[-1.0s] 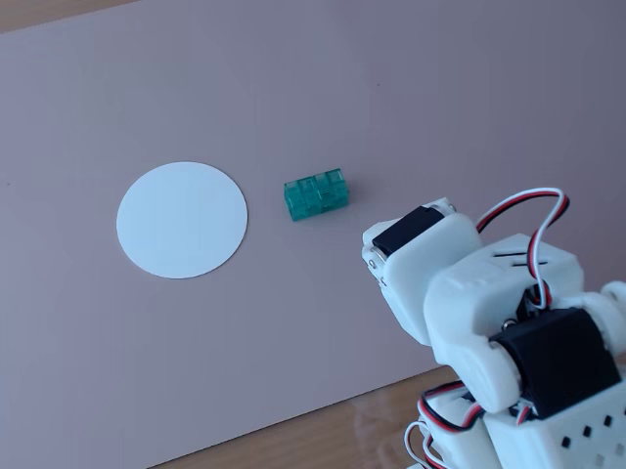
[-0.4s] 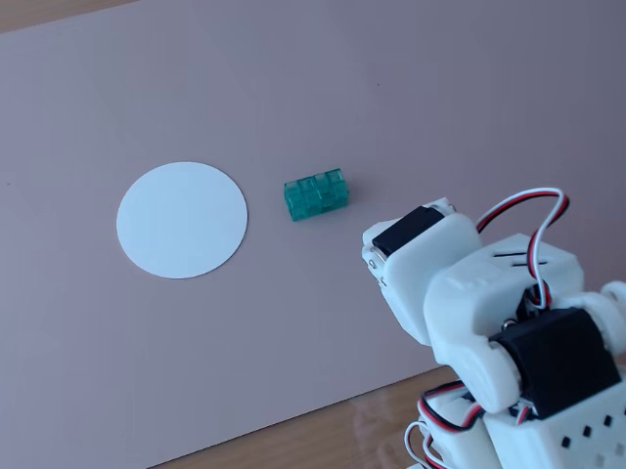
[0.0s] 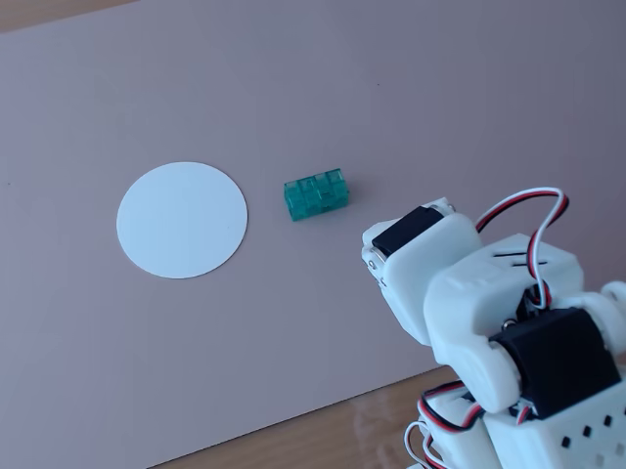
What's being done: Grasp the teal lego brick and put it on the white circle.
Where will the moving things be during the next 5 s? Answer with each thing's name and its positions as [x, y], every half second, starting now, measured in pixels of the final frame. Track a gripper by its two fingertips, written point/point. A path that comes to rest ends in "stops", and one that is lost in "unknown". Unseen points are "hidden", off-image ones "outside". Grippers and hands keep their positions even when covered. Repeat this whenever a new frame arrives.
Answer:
teal lego brick: [316, 194] [316, 194] [316, 194] [316, 194] [316, 194] [318, 198] [321, 203] [320, 190] [286, 138] [199, 198] [189, 227]
gripper: [377, 249]/[377, 249] [377, 249]/[377, 249] [377, 249]/[377, 249] [369, 242]/[369, 242] [358, 180]/[358, 180] [357, 156]/[350, 133] [336, 223]/[307, 171] [341, 210]/[333, 195] [288, 130]/[277, 110] [221, 206]/[208, 195] [206, 231]/[145, 193]

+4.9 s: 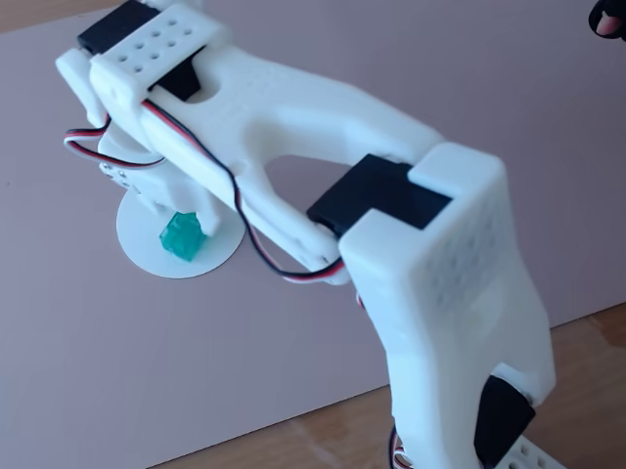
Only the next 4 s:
gripper: [208, 230]/[176, 209] [195, 185]/[122, 126] [328, 72]/[327, 72] [402, 147]/[402, 147] [393, 211]/[393, 211] [392, 229]/[392, 229] stops

